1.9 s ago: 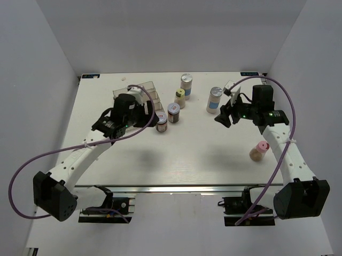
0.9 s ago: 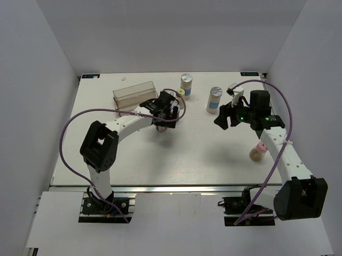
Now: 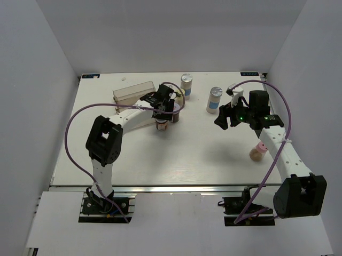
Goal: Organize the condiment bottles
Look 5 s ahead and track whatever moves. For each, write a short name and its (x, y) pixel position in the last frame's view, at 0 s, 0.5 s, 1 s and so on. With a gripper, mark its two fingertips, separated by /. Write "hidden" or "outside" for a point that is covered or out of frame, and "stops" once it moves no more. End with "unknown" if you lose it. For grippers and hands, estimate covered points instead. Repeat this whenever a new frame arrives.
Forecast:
white-lidded jar of reddish sauce: (161, 121) (163, 117) (144, 91) (138, 88) (137, 85) (137, 87) (138, 90) stops
robot's left gripper: (156, 116)/(168, 118) (157, 112)/(168, 114) (138, 85)/(150, 84) (131, 83)/(142, 81) (130, 79)/(141, 76) (130, 83)/(141, 81) (129, 84)/(144, 82) (141, 75)/(148, 75) (159, 109)/(175, 110) (168, 114)/(184, 117) (167, 111)/(182, 115)

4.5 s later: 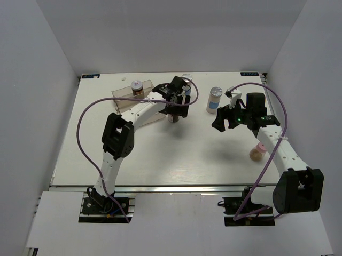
white-lidded jar of dark sauce: (174, 113) (174, 113) (174, 113) (153, 93) (130, 85) (119, 87) (119, 88) (121, 94) stops
robot's left gripper: (168, 114)/(183, 117) (167, 111)/(182, 115) (169, 109)/(180, 111) (152, 95)/(164, 94) (122, 82)/(134, 79) (109, 85)/(120, 80) (113, 87)/(123, 83) (113, 88)/(126, 82) (108, 83)/(122, 76) (111, 101)/(123, 95) (119, 115)/(131, 109)
robot's right gripper: (212, 124)/(224, 117) (212, 124)/(224, 117) (212, 124)/(224, 117) (216, 122)/(216, 122) (216, 123)/(216, 123) (216, 123)/(216, 123) (216, 123)/(216, 123) (212, 125)/(222, 118) (226, 118)/(240, 113) (244, 128)/(261, 125) (250, 143)/(267, 140)

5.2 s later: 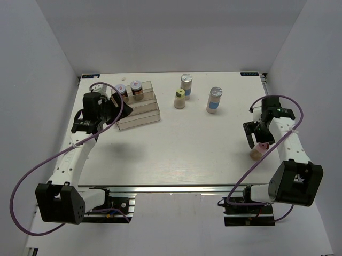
pink-capped spice bottle: (259, 151) (259, 151) (242, 138) (190, 114) (154, 90) (146, 88) (146, 93) (148, 96) (147, 98) (146, 99) (145, 100)
robot's left gripper: (120, 115)/(132, 109) (121, 116)/(132, 111) (121, 117)/(132, 111) (114, 113)/(126, 106) (106, 115)/(119, 107) (108, 115)/(120, 107) (114, 110)/(126, 103) (115, 111)/(127, 103) (115, 112)/(127, 104) (115, 112)/(127, 105) (141, 100)/(153, 97)
robot's right gripper: (252, 148)/(270, 144) (259, 149)/(271, 146) (248, 141)/(256, 139) (194, 110)/(198, 104) (156, 93)/(160, 86) (150, 91)/(154, 84) (151, 94)/(155, 87) (153, 99)/(157, 92) (154, 101)/(159, 92) (153, 101)/(159, 90) (167, 96)/(170, 92)

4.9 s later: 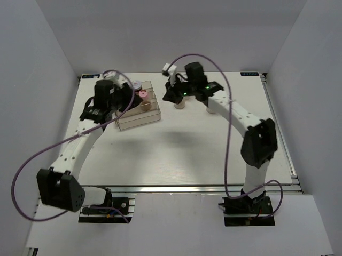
yellow-capped spice bottle: (180, 99) (180, 99) (180, 99) (180, 99) (180, 99) (176, 96) (155, 72) (123, 87) (127, 96) (129, 98) (130, 102)
robot's left gripper: (135, 102)/(143, 99) (165, 96)/(178, 97) (171, 92)/(185, 95) (172, 91)/(185, 94) (175, 92)/(186, 95) (172, 94)/(181, 96) (148, 63)/(159, 64) (113, 82)/(123, 79) (121, 94)/(131, 92) (123, 94)/(132, 92) (123, 97)/(133, 94)
robot's right gripper: (163, 99)/(164, 98) (208, 104)/(217, 101) (215, 104)/(223, 102) (215, 104)/(222, 102) (215, 104)/(222, 102) (214, 105)/(222, 103) (215, 106)/(221, 104) (214, 106)/(221, 105) (215, 106)/(222, 105) stops

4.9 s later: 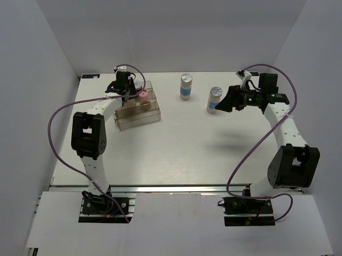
silver-capped shaker with blue label: (214, 100) (214, 100) (214, 100) (214, 99) (212, 99) (175, 101) (148, 100) (137, 102) (127, 103) (130, 107) (132, 110)
robot's left gripper: (123, 96)/(132, 94) (121, 99)/(135, 96) (110, 89)/(126, 84) (109, 109)/(125, 103) (108, 111)/(124, 105) (109, 111)/(124, 104) (105, 115)/(120, 108) (100, 123)/(115, 116) (99, 128)/(115, 120) stops
robot's right gripper: (216, 107)/(224, 104) (218, 105)/(228, 101) (216, 103)/(229, 97) (211, 94)/(223, 89) (207, 94)/(216, 90) (173, 107)/(176, 97) (140, 99)/(144, 89) (122, 105)/(127, 95) (121, 102)/(127, 93) (121, 102)/(127, 93) (126, 109)/(132, 100)

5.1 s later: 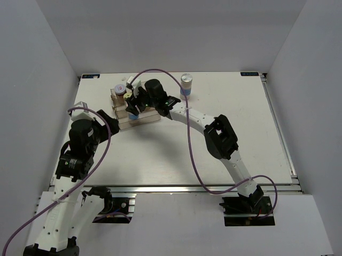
silver-capped shaker with blue label: (186, 87) (186, 87) (186, 87) (186, 87) (186, 87) (186, 87) (177, 91) (165, 95) (153, 100) (151, 103) (151, 107)
robot's left gripper: (100, 128)/(116, 120) (100, 129)/(116, 121) (104, 126)/(117, 119) (118, 122)/(128, 118) (119, 122)/(129, 118) (119, 123)/(129, 118) (120, 125)/(130, 120) (118, 125)/(128, 120) (115, 128)/(125, 123) stops
robot's right gripper: (126, 109)/(132, 100) (125, 110)/(132, 98) (143, 86)/(143, 86) (185, 92)/(198, 89) (181, 93)/(194, 90) (180, 83)/(189, 80) (177, 89)/(184, 83) (152, 89)/(157, 80) (145, 100)/(150, 93) (147, 102)/(151, 94) (146, 106)/(152, 95)

